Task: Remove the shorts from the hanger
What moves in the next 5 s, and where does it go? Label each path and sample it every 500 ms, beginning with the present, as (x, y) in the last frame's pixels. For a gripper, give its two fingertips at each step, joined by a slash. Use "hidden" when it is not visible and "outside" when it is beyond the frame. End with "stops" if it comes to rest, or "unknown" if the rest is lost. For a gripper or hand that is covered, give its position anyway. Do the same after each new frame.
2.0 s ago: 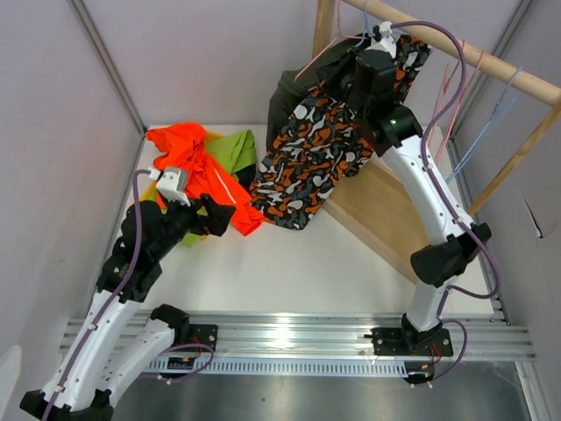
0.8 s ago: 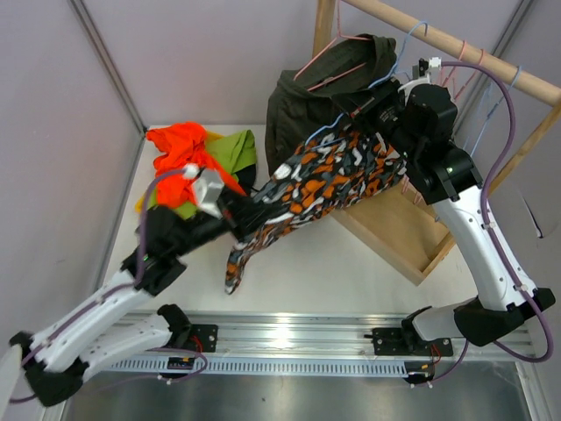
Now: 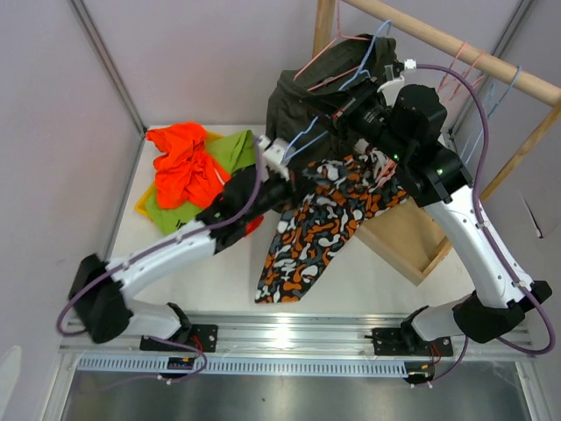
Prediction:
orange camouflage shorts: (323, 215) (323, 213) (267, 248) (265, 247) (255, 234) (230, 210) (193, 160) (203, 164) (204, 169) (200, 166) (198, 167)
blue wire hanger: (344, 107) (359, 72) (368, 70) (375, 80) (387, 86) (393, 89) (401, 88) (401, 88) (393, 88) (398, 84) (395, 79)
pink wire hanger: (430, 107) (425, 110) (436, 107) (440, 107) (447, 110) (446, 110) (449, 108) (450, 109) (444, 110) (448, 107) (441, 104)
pink wire hanger: (441, 114) (445, 116) (447, 112) (450, 114) (459, 116) (458, 116) (461, 114) (461, 115) (455, 116) (457, 113) (451, 109)
blue wire hanger: (478, 133) (482, 136) (479, 133) (485, 127) (484, 136) (495, 134) (494, 129) (491, 132) (487, 136) (483, 134) (482, 129)
robot's left gripper: (316, 180)/(316, 180) (301, 191)/(301, 191) (230, 208)/(230, 208) (222, 206)/(222, 206) (218, 186)/(218, 186) (193, 144)/(193, 144) (130, 44)/(130, 44) (139, 62)/(141, 62) (168, 158)/(197, 149) (170, 187)/(203, 184) (174, 218)/(205, 216)
robot's right gripper: (304, 99)/(304, 99) (331, 44)/(331, 45) (338, 53)/(338, 53) (343, 71)/(343, 71) (347, 81)/(358, 108) (358, 94)/(377, 121) (396, 109)/(416, 135) (384, 116)/(403, 137) (355, 37)/(376, 57) (304, 45)/(329, 62) (296, 56)/(321, 72)

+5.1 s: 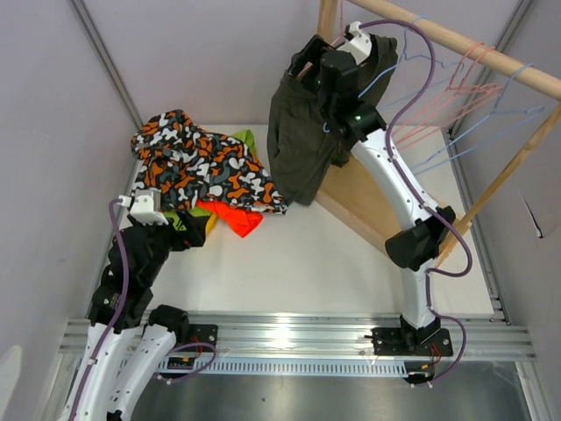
olive green shorts: (323, 113) (323, 112) (327, 105) (329, 108) (318, 137) (315, 144) (311, 165) (306, 168) (288, 172) (251, 195) (220, 235)
pink wire hanger: (338, 54) (338, 53) (338, 44) (338, 47) (323, 69) (331, 72) (336, 83) (328, 97) (305, 119) (332, 90) (355, 64)
robot's left gripper: (174, 218)/(205, 216) (176, 218)/(207, 217) (177, 218)/(208, 218) (215, 202)/(241, 212) (278, 157)/(299, 179) (287, 157)/(304, 173) (290, 175)/(290, 175) (271, 217)/(271, 217) (281, 146)/(281, 146) (238, 162)/(238, 162) (205, 203)/(205, 203)
robot's right gripper: (295, 58)/(320, 73) (301, 56)/(308, 60) (307, 59)/(307, 59) (319, 63)/(319, 63) (290, 99)/(290, 99) (304, 92)/(304, 92) (313, 101)/(313, 101) (316, 99)/(316, 99) (280, 133)/(280, 133) (324, 98)/(324, 98) (337, 57)/(337, 57)

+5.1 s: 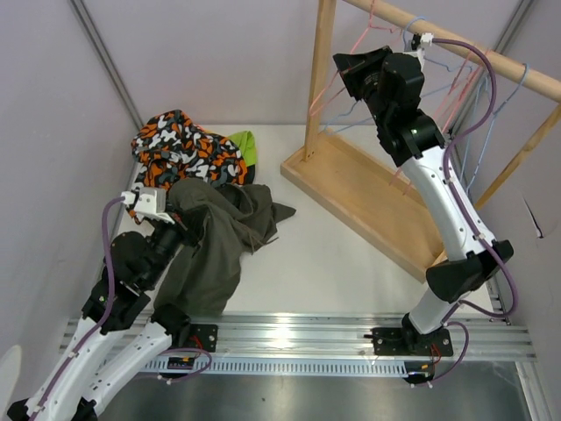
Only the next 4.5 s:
orange camouflage shorts: (188, 168) (188, 168) (188, 168) (198, 173) stops
olive green shorts: (217, 240) (219, 232) (223, 202) (181, 142) (186, 184) (184, 188) stops
pink wire hanger: (355, 63) (366, 73) (360, 70) (368, 74) (364, 69) (364, 70) (372, 74) (362, 72) (367, 74) (359, 72)
robot's left gripper: (205, 205)/(205, 205) (204, 197)/(204, 197) (209, 144)/(209, 144) (143, 46)/(143, 46) (173, 140)/(173, 140) (174, 147)/(203, 135) (151, 145)/(188, 137) (155, 218)/(188, 215) (161, 224)/(193, 221) (163, 224)/(195, 221)
robot's right gripper: (337, 58)/(337, 58) (336, 80)/(340, 91) (343, 88)/(361, 116) (378, 139)/(396, 162) (392, 159)/(409, 180) (404, 167)/(420, 188) (388, 175)/(412, 192) (392, 220)/(417, 223) (416, 230)/(443, 235) (415, 231)/(442, 236)

